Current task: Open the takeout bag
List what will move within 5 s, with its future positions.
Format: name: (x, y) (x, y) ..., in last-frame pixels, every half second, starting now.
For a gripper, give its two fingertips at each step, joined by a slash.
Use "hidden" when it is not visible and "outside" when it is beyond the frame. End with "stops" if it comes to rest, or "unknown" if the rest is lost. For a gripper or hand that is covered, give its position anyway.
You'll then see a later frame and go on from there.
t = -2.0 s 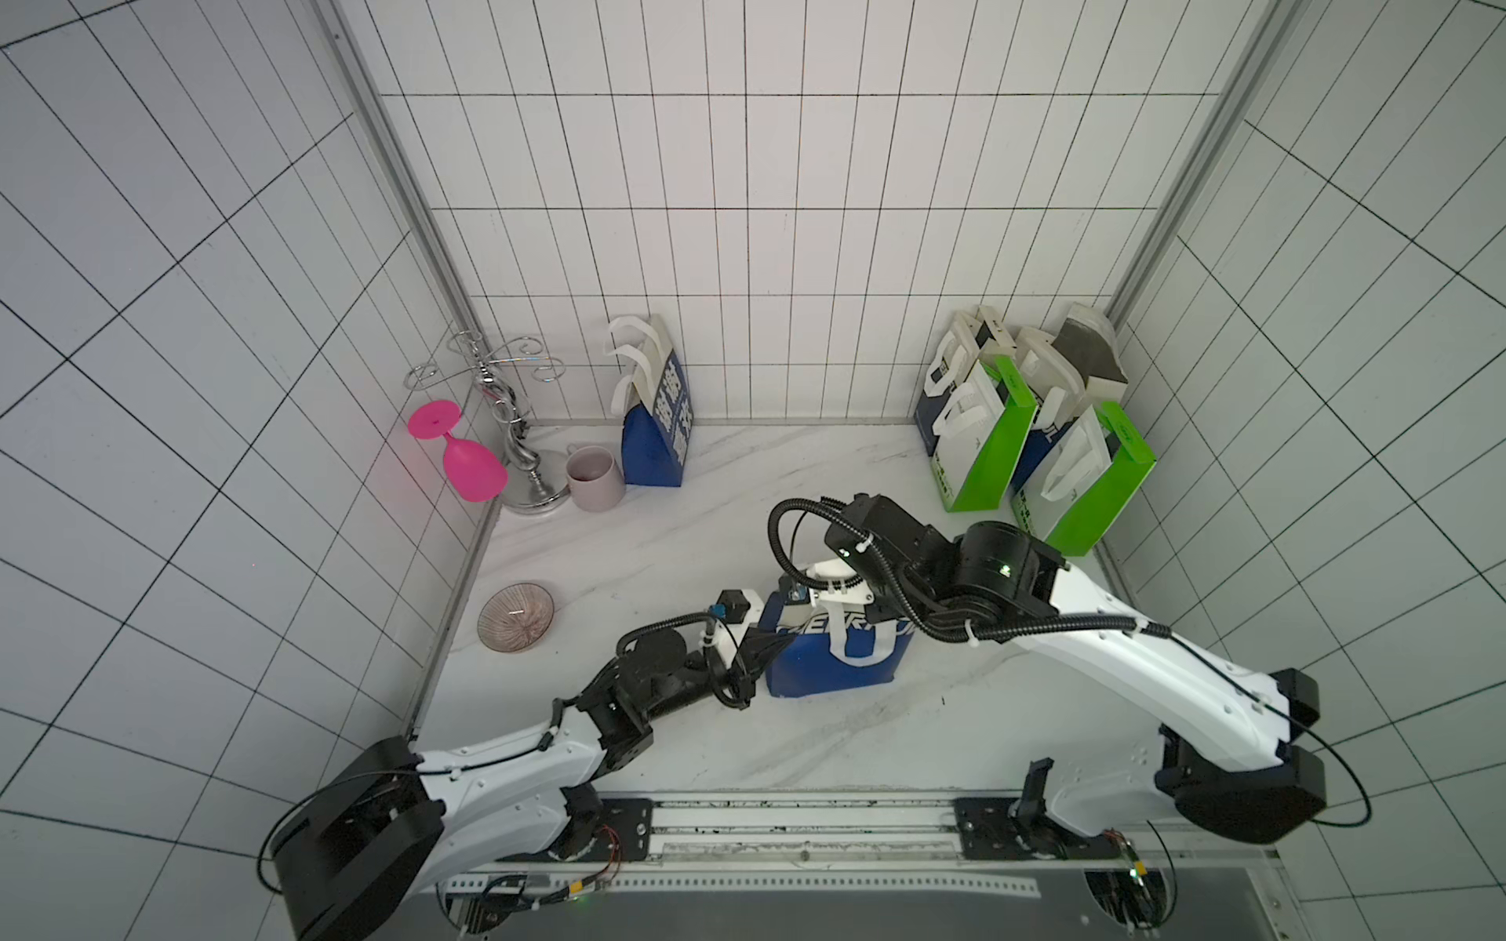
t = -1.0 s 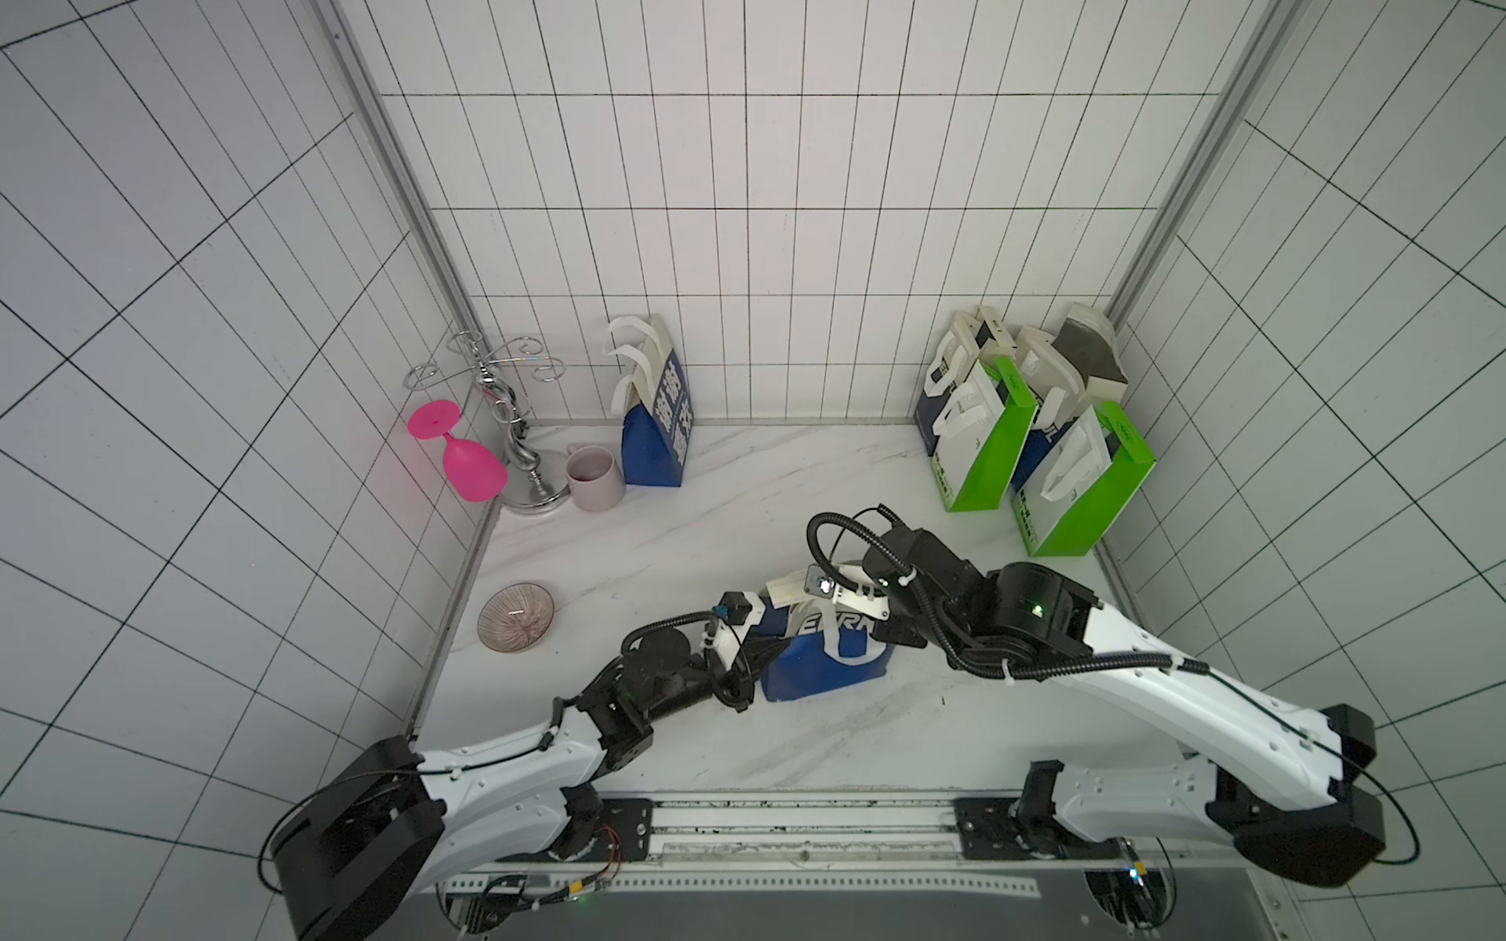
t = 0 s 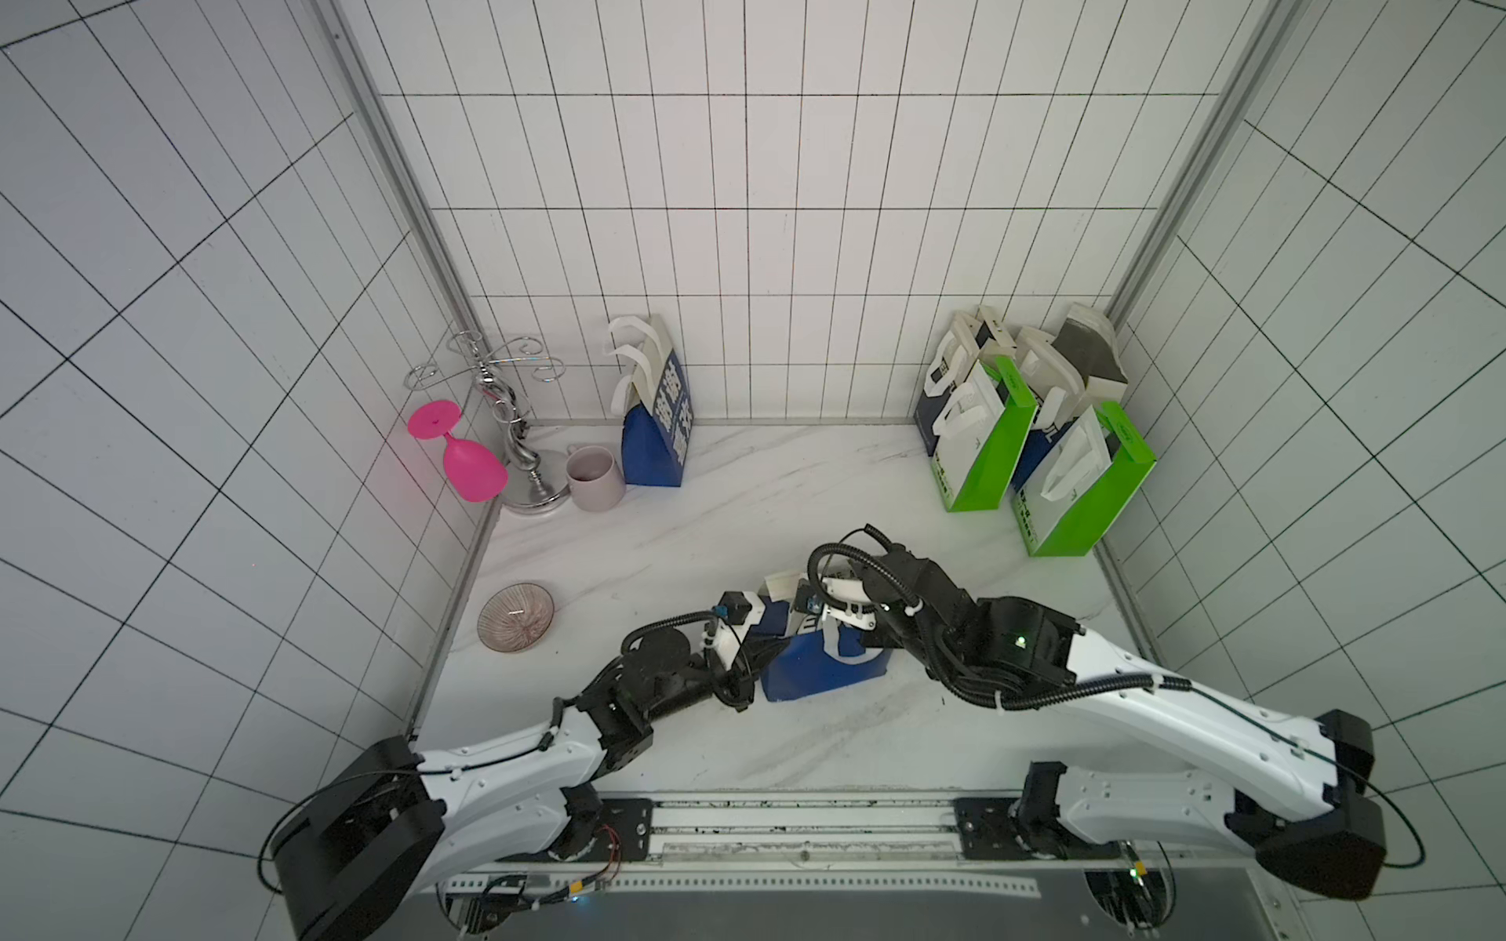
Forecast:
blue and white takeout bag: (831, 635) (831, 633) (831, 633) (836, 624) (838, 615) (838, 611) (838, 609) (836, 609) (832, 609) (829, 583) (847, 482)
robot's left gripper: (787, 640)/(788, 641) (787, 639)/(787, 640) (786, 639)/(787, 639) (787, 638)/(787, 639) (786, 639)/(786, 640) (785, 640)/(786, 640) (785, 640)/(786, 641) (786, 640)/(786, 640) (783, 638)/(788, 644) (725, 603)/(759, 625) (700, 608)/(737, 625)
robot's right gripper: (851, 584)/(856, 562) (850, 566)/(852, 561) (856, 565)/(856, 565) (865, 534)/(865, 534) (862, 540)/(865, 522) (872, 511)/(896, 483) (903, 515)/(939, 487) (889, 602)/(926, 570) (873, 591)/(881, 583) (874, 559)/(874, 559) (897, 462)/(898, 462)

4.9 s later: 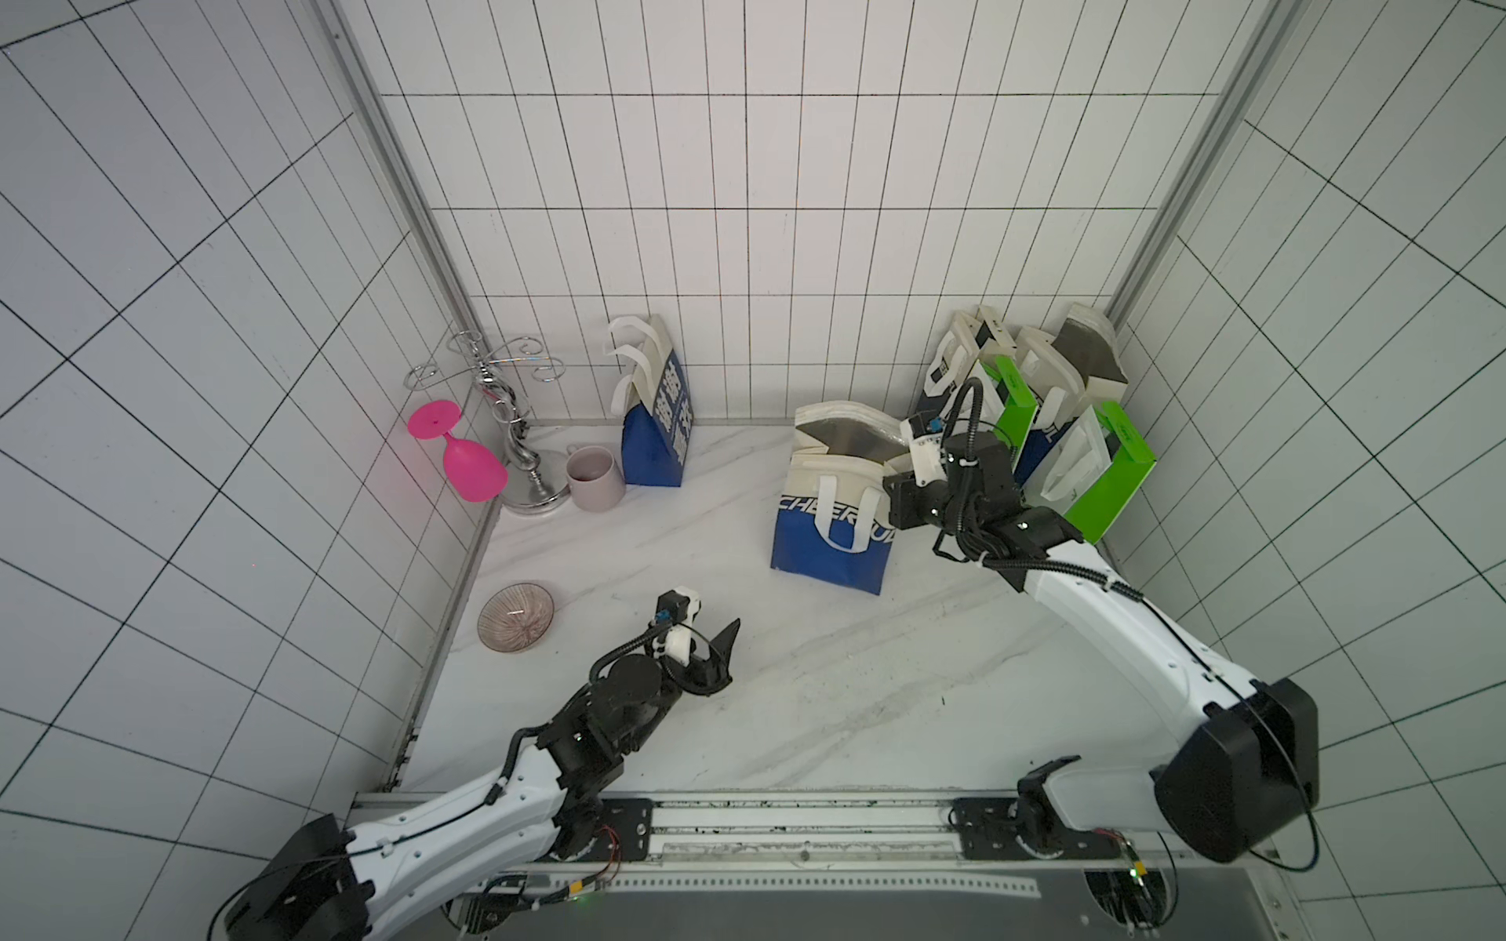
blue and white takeout bag: (840, 499) (875, 414) (893, 398) stops
robot's left gripper: (700, 605)/(737, 622) (701, 610)/(737, 626) (701, 611)/(737, 627) (701, 612)/(738, 629) (703, 610)/(739, 627) (709, 613)/(742, 629) (684, 591)/(721, 601) (627, 561)/(667, 564) (622, 571)/(663, 575) (626, 567)/(669, 569) (650, 494)/(686, 488)
robot's right gripper: (888, 481)/(888, 481) (912, 399)/(912, 399) (910, 383)/(910, 383) (928, 391)/(930, 391) (895, 374)/(926, 387) (793, 417)/(822, 411) (708, 465)/(729, 451) (657, 443)/(682, 427) (664, 442)/(679, 435) (676, 448)/(690, 441) (772, 489)/(791, 481)

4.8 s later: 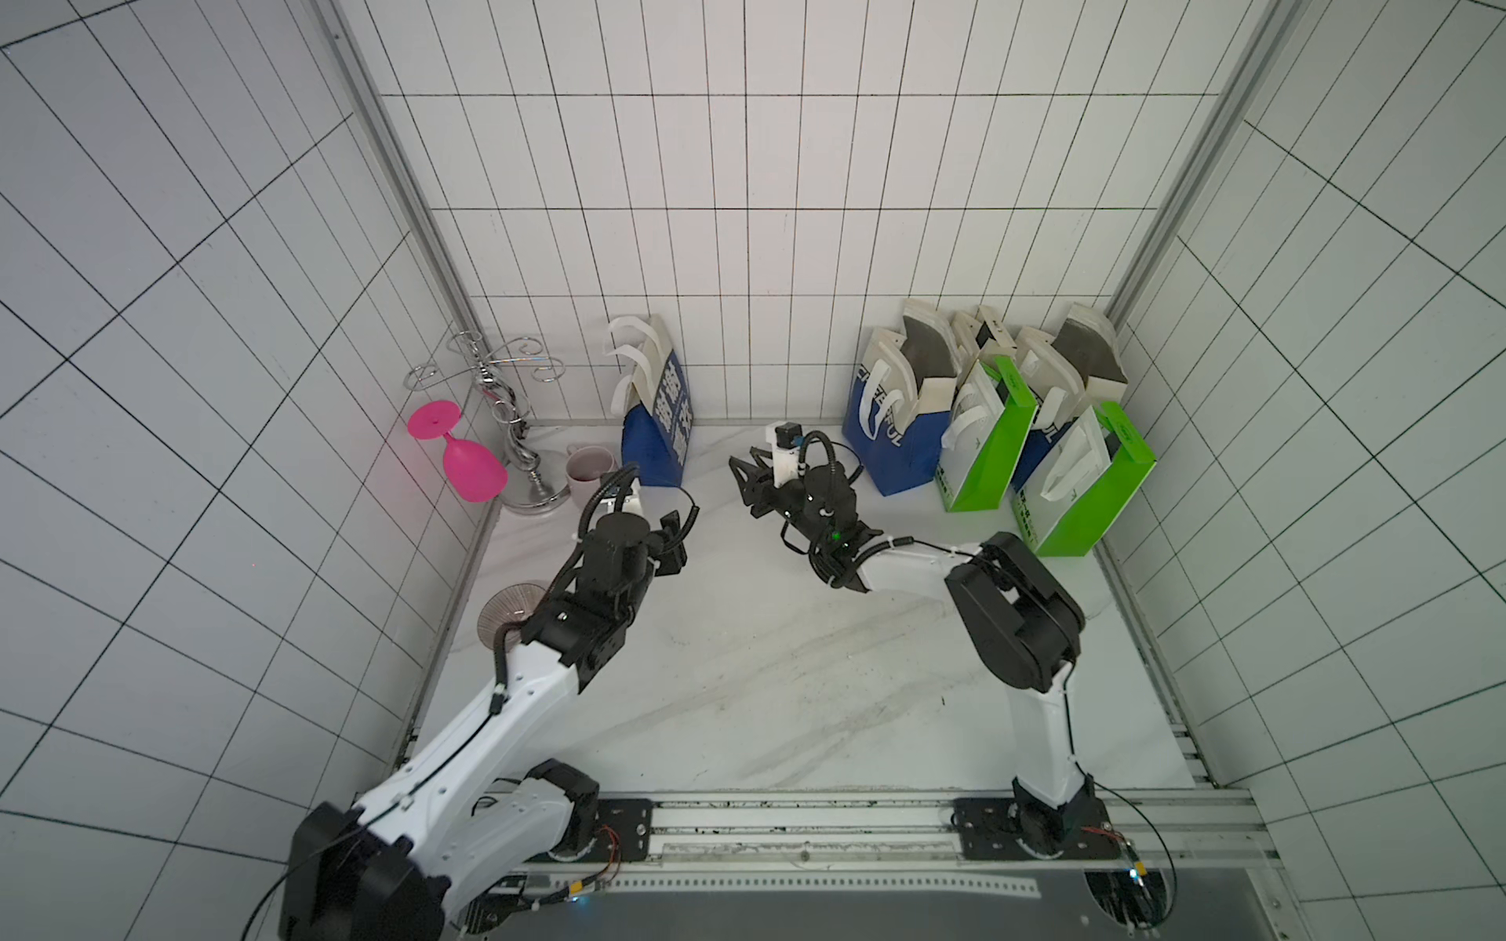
blue and white takeout bag: (654, 407) (654, 407) (654, 407) (656, 403) (717, 474) (756, 528) (776, 558) (765, 549) stops
robot's left gripper: (637, 521)/(677, 516) (655, 449)/(687, 442) (650, 418)/(681, 411) (663, 412)/(664, 411) (702, 479)/(703, 479) (731, 568)/(754, 570) (697, 574)/(733, 581) (646, 555)/(681, 550) (659, 589)/(691, 585) (735, 600)/(759, 606) (799, 619)/(823, 631)
robot's right gripper: (732, 460)/(751, 452) (796, 504)/(816, 495) (809, 531)/(828, 522) (809, 536)/(828, 527) (831, 532)/(851, 523) (865, 552)/(886, 543) (844, 592)/(860, 586) (814, 577)/(822, 575) (781, 519)/(795, 516) (861, 502)/(879, 498) (898, 531)/(917, 528)

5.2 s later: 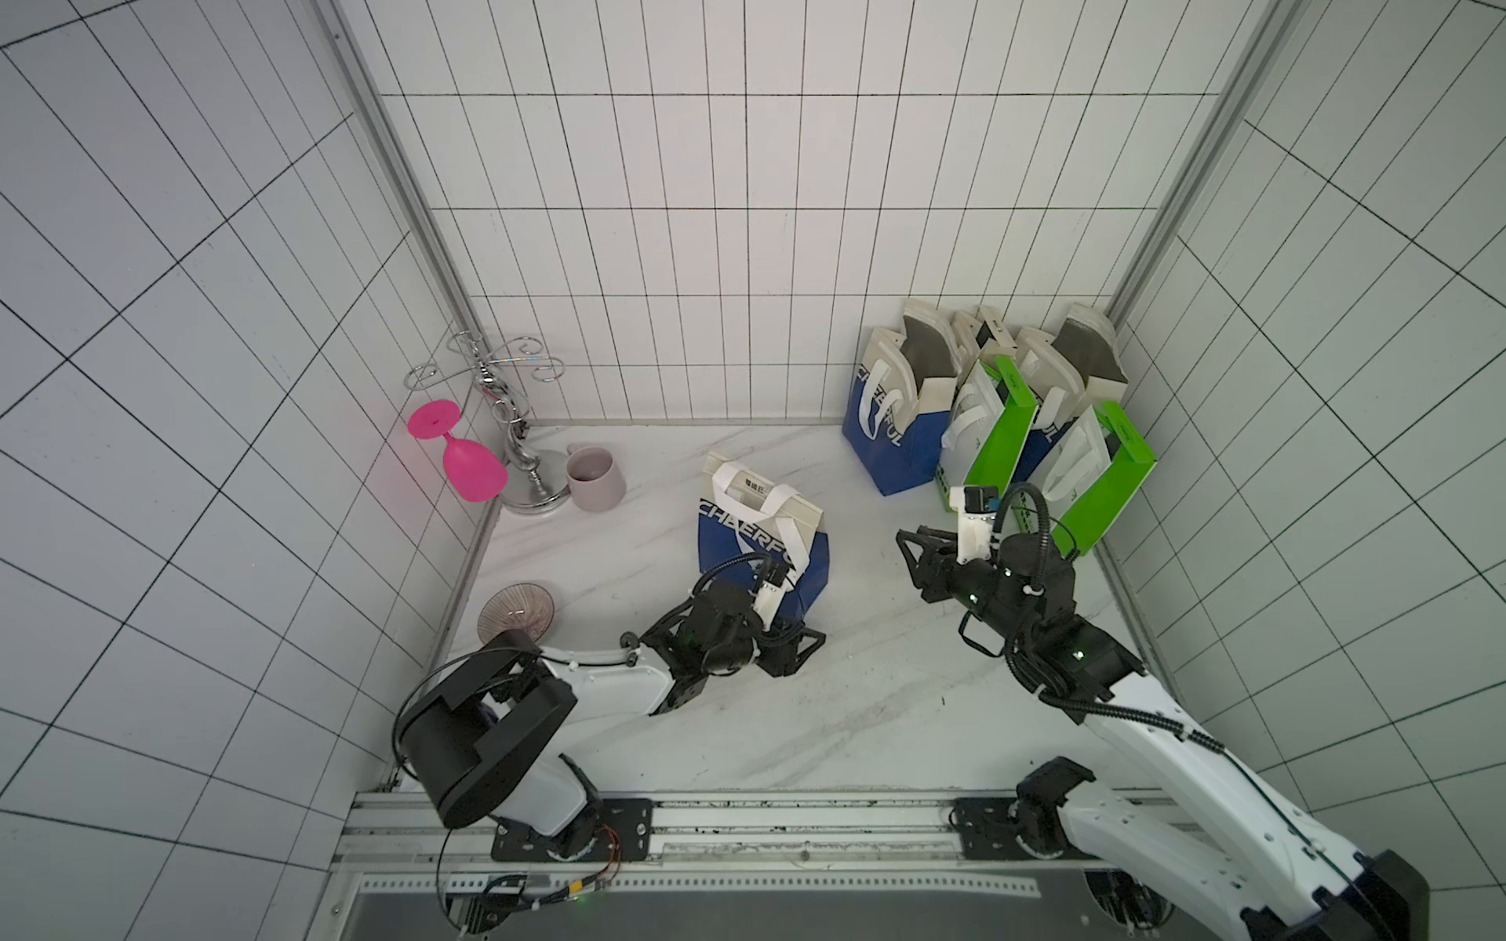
blue and white takeout bag: (765, 543) (765, 543) (765, 543) (775, 547) (788, 550) (798, 558) (804, 571) stops
robot's left gripper: (799, 624)/(823, 638) (693, 581)/(731, 589) (671, 530)/(707, 537) (702, 507)/(724, 522) (734, 548)/(746, 559) (759, 568)/(760, 569) (765, 581)/(765, 581) (775, 601)/(776, 602) stops
robot's right gripper: (900, 534)/(919, 532) (902, 534)/(921, 532) (899, 538)/(916, 536) (893, 543)/(910, 541) (893, 546)/(910, 543) (856, 575)/(867, 569) (801, 532)/(812, 525) (784, 473)/(795, 467) (790, 540)/(801, 517) (759, 579)/(768, 553) (753, 561)/(763, 538)

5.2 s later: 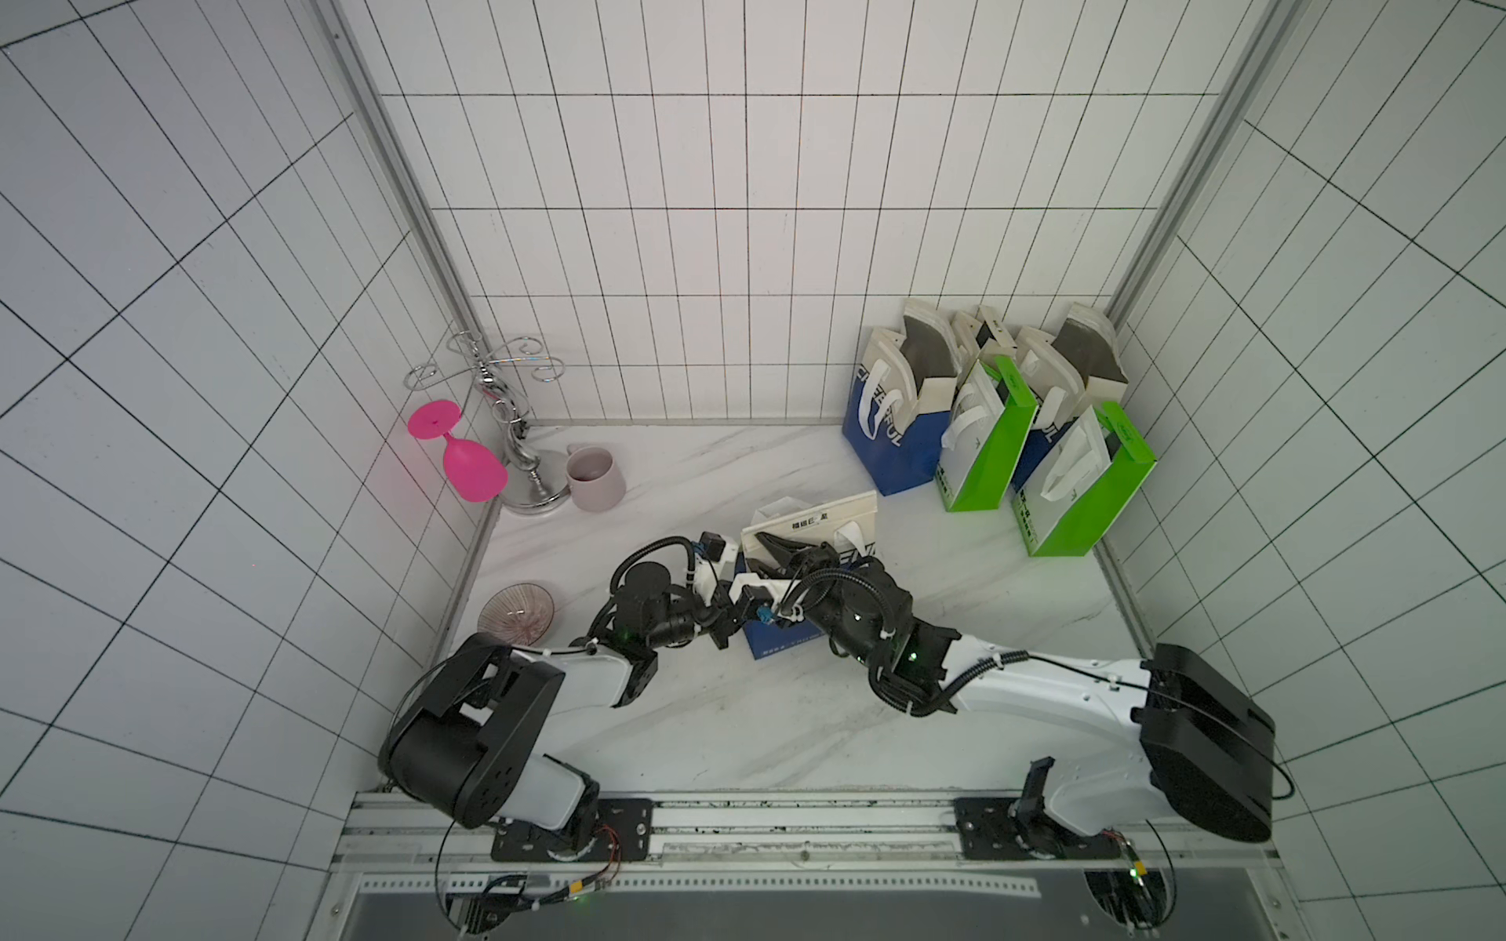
robot's right gripper: (751, 556)/(761, 534) (753, 541)/(763, 524) (754, 539)/(762, 525) (756, 528)/(769, 511) (763, 551)/(774, 532) (759, 557)/(768, 539) (762, 550)/(771, 533) (758, 540)/(768, 523) (751, 531)/(760, 516) (754, 524)/(756, 520) (761, 521)/(761, 521)

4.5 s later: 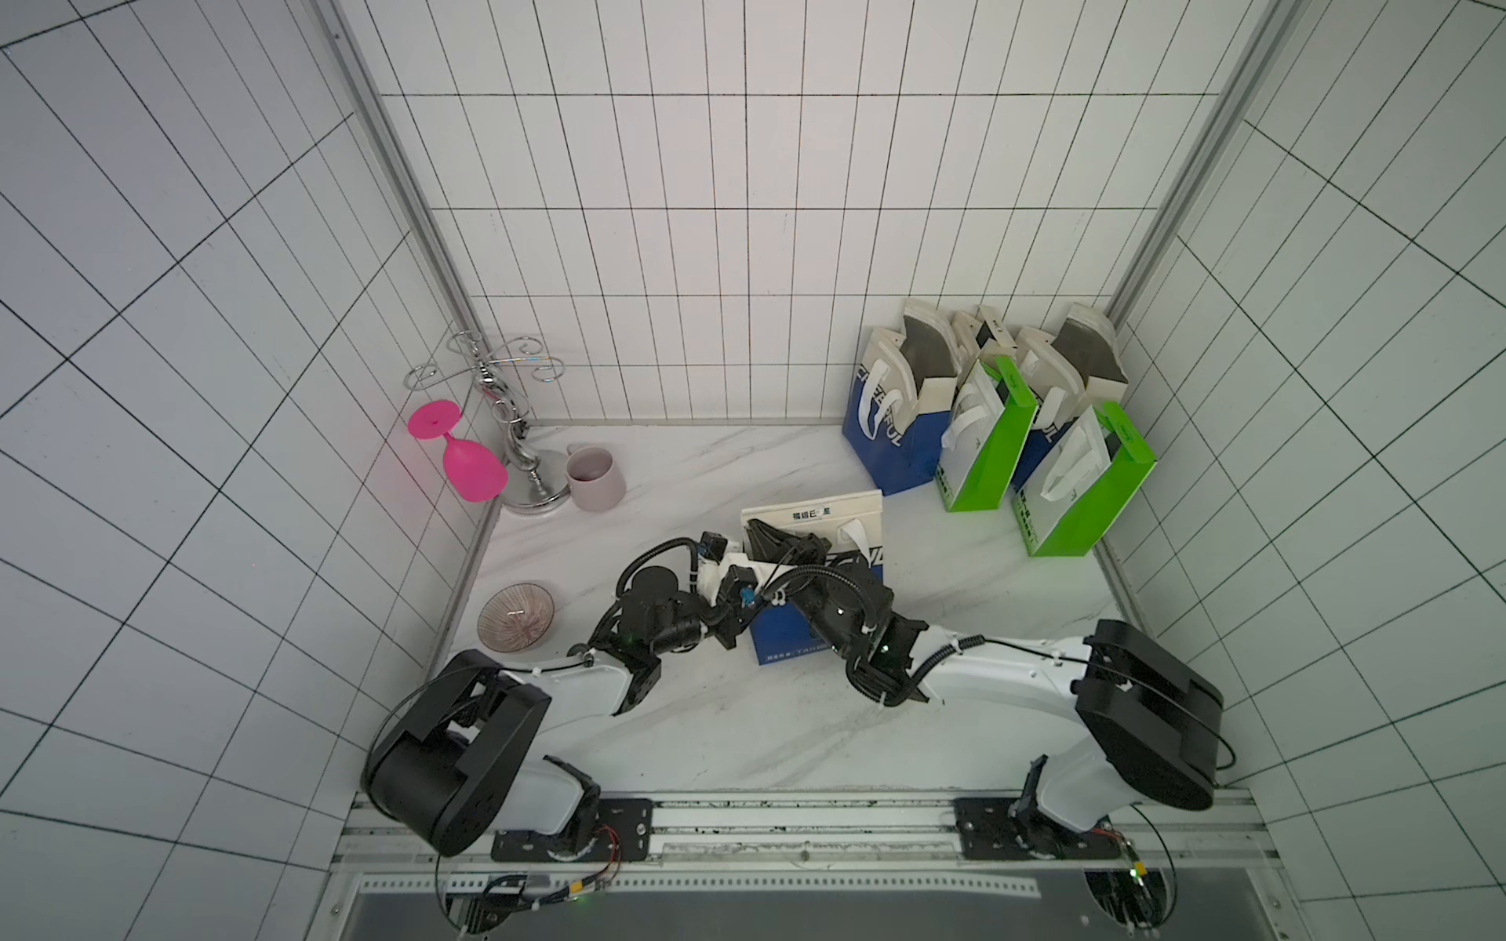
blue and white takeout bag: (817, 576) (818, 583) (819, 589) (822, 595) stops
robot's right gripper: (754, 524)/(756, 520) (761, 521)/(761, 521) (776, 512)/(776, 512) (792, 493)/(792, 493) (795, 489)/(795, 489) (794, 495)/(794, 495) (796, 499)/(796, 499) (798, 499)/(798, 499) (796, 499)/(796, 499) (796, 510)/(803, 495) (773, 559)/(781, 535)

